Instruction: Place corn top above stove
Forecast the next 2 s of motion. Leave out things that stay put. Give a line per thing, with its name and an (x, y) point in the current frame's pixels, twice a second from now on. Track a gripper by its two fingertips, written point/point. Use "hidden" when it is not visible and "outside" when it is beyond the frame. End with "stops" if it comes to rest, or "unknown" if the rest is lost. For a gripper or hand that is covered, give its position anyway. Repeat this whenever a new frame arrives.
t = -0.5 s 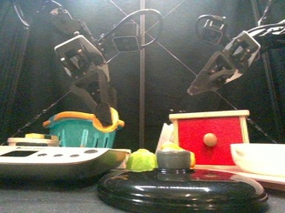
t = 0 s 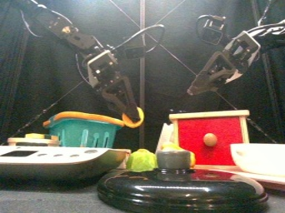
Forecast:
yellow toy corn top: (133, 117) (144, 132) (145, 134) (145, 148) (144, 156)
left gripper: (137, 122)/(129, 119) (148, 135)/(142, 133) (149, 137)/(143, 135) (152, 135)/(144, 137) (154, 134)/(145, 137)

